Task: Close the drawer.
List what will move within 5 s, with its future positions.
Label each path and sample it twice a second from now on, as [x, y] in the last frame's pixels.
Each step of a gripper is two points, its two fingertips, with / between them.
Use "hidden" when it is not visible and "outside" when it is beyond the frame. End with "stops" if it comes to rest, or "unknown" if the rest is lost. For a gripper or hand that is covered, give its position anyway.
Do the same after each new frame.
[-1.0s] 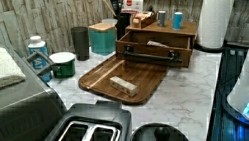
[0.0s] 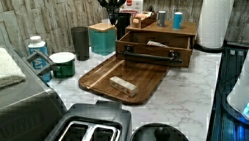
wooden drawer with black handle: [156, 48] [156, 48] [156, 48] [156, 48] [156, 48] [156, 48] [156, 47] [157, 45] [159, 41] [161, 37] [161, 37]
black robot gripper: [113, 25]/[115, 24] [117, 36]/[119, 35] [121, 48]/[123, 47] [125, 59]/[127, 58] [132, 69]/[134, 68] [142, 73]/[144, 72] [146, 70]/[148, 70] [148, 66]/[149, 65] [148, 58]/[150, 57] [148, 50]/[150, 49] [148, 48]/[150, 48]

